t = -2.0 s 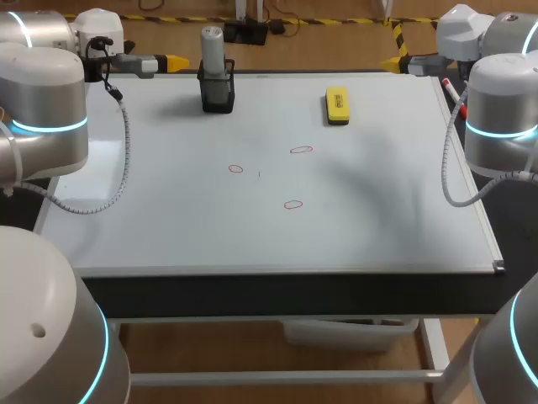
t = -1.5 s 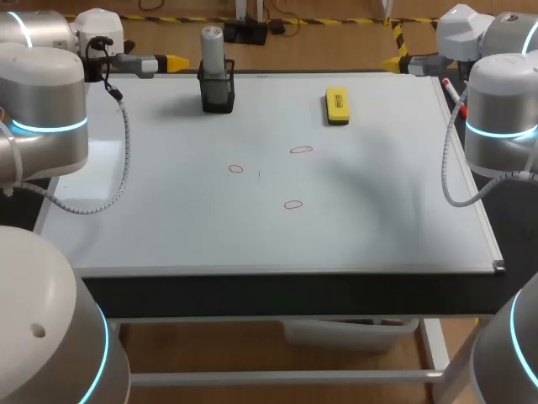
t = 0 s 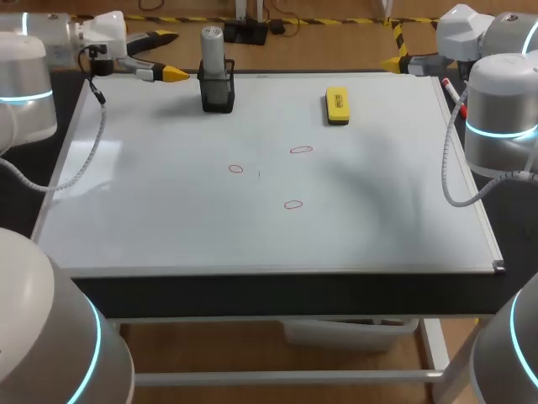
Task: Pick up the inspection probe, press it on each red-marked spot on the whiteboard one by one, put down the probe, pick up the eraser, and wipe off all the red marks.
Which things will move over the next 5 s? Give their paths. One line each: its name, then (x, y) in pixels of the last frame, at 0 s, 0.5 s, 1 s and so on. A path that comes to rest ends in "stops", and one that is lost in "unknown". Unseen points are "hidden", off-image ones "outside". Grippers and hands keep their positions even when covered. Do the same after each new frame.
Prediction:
gray inspection probe: (215, 66) (215, 66) (215, 66) (215, 65) (215, 64) (215, 63) (214, 58) (212, 44) (199, 31) (183, 25) (154, 43)
robot's left gripper: (183, 53) (201, 52) (214, 47) (227, 44) (227, 46) (226, 47) (224, 42) (225, 27) (220, 7) (193, 0) (157, 20)

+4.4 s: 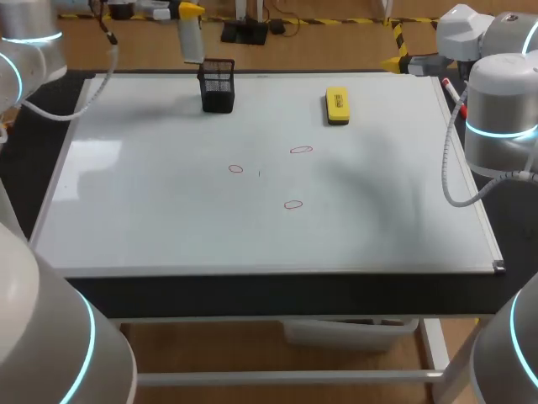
gray inspection probe: (189, 21) (160, 39) (130, 58) (118, 66) stops
robot's left gripper: outside (164, 16) (138, 39) (126, 49) stops
robot's right gripper: (408, 45) (408, 45) (408, 45) (408, 45) (406, 53) (399, 48) (383, 43) (363, 46) (352, 45) (351, 45) (348, 56)

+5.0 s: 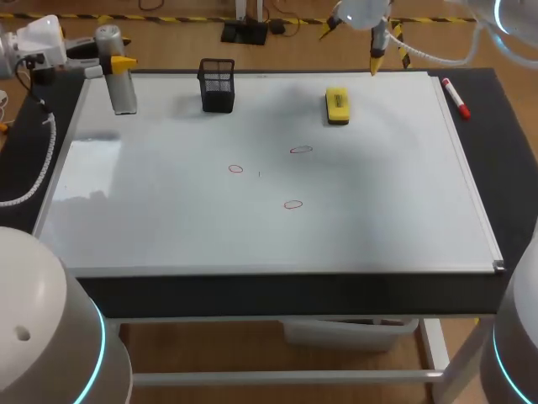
yellow whiteboard eraser: (337, 105) (337, 105) (337, 105) (337, 105) (337, 105) (337, 105) (337, 105) (339, 105) (346, 96) (371, 101) (395, 118)
robot's right gripper: (348, 56) (336, 73) (334, 87) (337, 96) (337, 102) (339, 104) (343, 106) (341, 107) (344, 96) (374, 103) (401, 122)

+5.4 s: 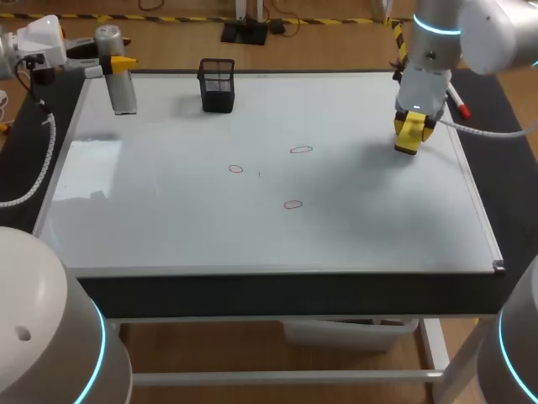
gray inspection probe: (117, 70) (117, 70) (118, 70) (135, 86) (167, 108) (198, 123) (219, 129) (227, 132) stops
robot's left gripper: (126, 50) (126, 50) (126, 50) (146, 69) (179, 91) (211, 109) (232, 112) (240, 115) stops

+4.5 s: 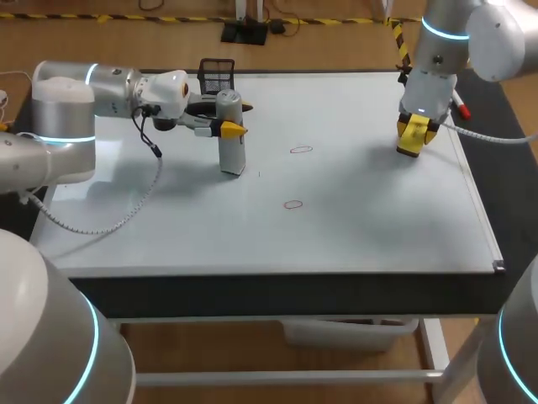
gray inspection probe: (231, 132) (231, 131) (219, 120) (179, 105) (135, 101) (104, 104) (95, 105) stops
yellow whiteboard eraser: (413, 136) (413, 136) (413, 136) (413, 136) (413, 136) (413, 136) (413, 136) (397, 136) (344, 133) (290, 140) (240, 149)
robot's left gripper: (243, 117) (244, 116) (234, 104) (190, 84) (144, 82) (114, 84) (104, 85) stops
robot's right gripper: (416, 136) (416, 136) (416, 136) (416, 136) (416, 136) (416, 136) (415, 136) (399, 138) (347, 132) (292, 141) (239, 149)

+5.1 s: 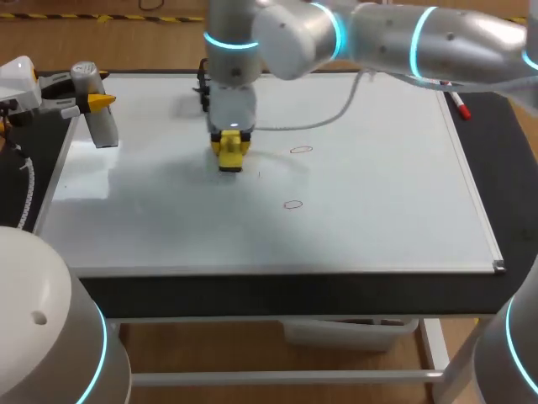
yellow whiteboard eraser: (230, 151) (229, 155) (228, 159) (230, 161) (242, 156) (255, 150) (294, 138) (334, 139) (375, 147) (408, 154) (411, 155)
robot's right gripper: (232, 151) (216, 160) (219, 162) (233, 162) (250, 161) (257, 149) (292, 134) (342, 136) (387, 145) (412, 155) (414, 156)

